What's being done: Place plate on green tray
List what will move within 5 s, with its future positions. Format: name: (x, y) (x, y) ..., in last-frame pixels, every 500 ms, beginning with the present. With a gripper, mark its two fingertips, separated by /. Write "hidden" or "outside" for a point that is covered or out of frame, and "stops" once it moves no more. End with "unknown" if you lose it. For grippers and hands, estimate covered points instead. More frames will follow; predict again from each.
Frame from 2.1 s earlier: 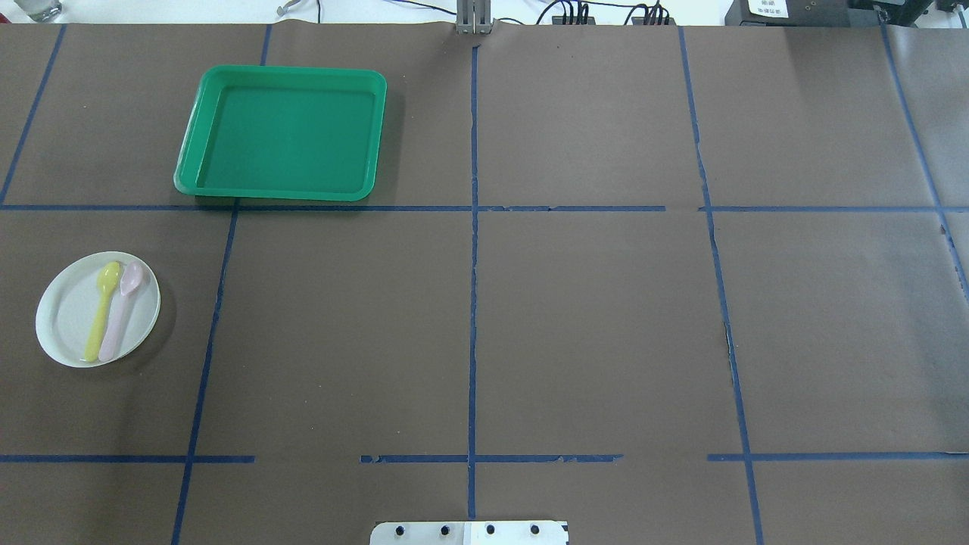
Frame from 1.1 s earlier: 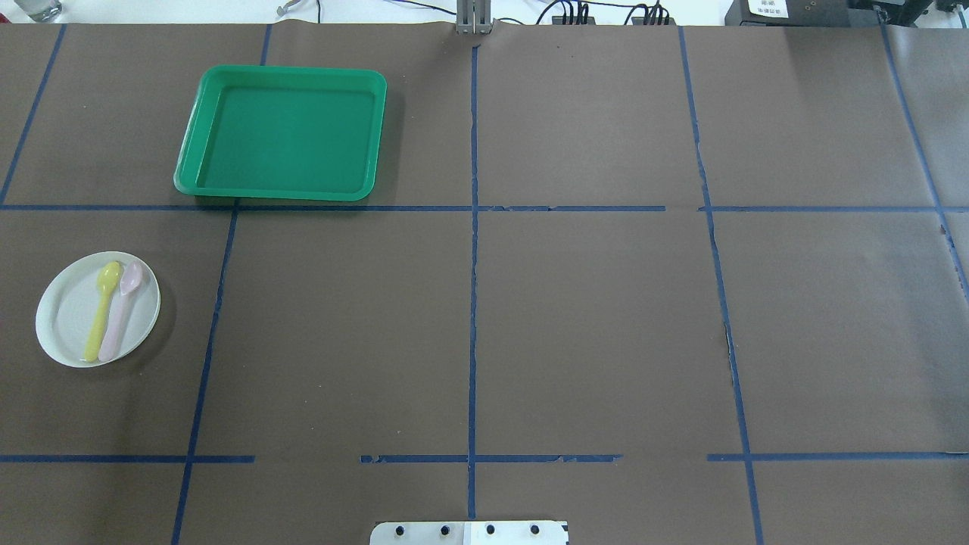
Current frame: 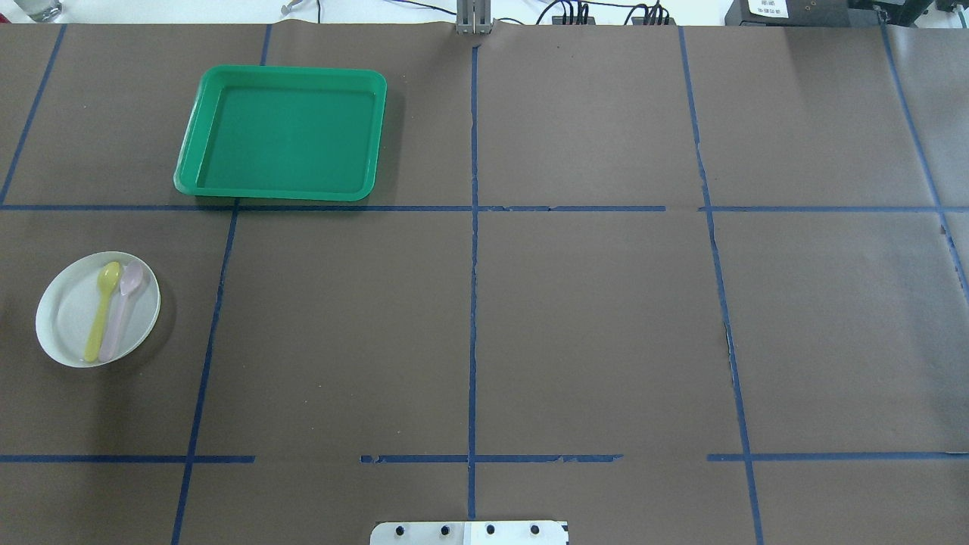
white round plate: (98, 309) (98, 309) (98, 309) (98, 309) (99, 310) (105, 312) (111, 315) (99, 314) (77, 294) (85, 244) (125, 168)
yellow plastic spoon: (103, 309) (103, 309) (103, 309) (103, 309) (103, 310) (108, 311) (115, 314) (103, 315) (83, 295) (91, 246) (131, 171)
pink plastic spoon: (121, 310) (121, 310) (121, 310) (121, 310) (122, 310) (128, 311) (135, 314) (123, 315) (105, 294) (112, 244) (150, 168)
robot's left gripper: outside outside/(36, 263) (9, 272)/(55, 279) (47, 289)/(93, 297) (53, 296)/(97, 305) (51, 304)/(86, 313) (64, 311)/(71, 312) (58, 305)/(59, 305) (18, 288)/(19, 288) (30, 241)/(31, 241) (69, 169)/(70, 169)

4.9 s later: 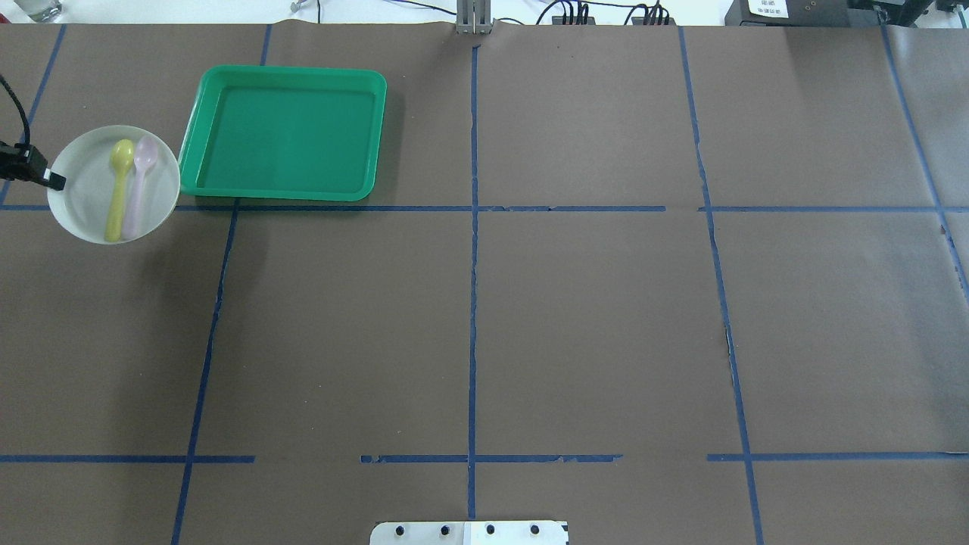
white round plate: (114, 185) (154, 125) (197, 94) (260, 124) (269, 132) (277, 135) (285, 138) stops
yellow plastic spoon: (120, 188) (159, 128) (200, 97) (261, 127) (271, 136) (282, 139) (289, 141) (280, 142) stops
pink plastic spoon: (139, 185) (179, 125) (218, 91) (280, 122) (290, 132) (298, 134) stops
robot's left gripper: (58, 186)/(60, 186) (100, 128)/(102, 128) (144, 106)/(145, 105) (207, 129)/(209, 129) (217, 139)/(218, 139) (225, 134)/(227, 134) (221, 133)/(232, 131) (191, 130)/(230, 124) (127, 152)/(170, 144) (23, 133)/(74, 135) outside

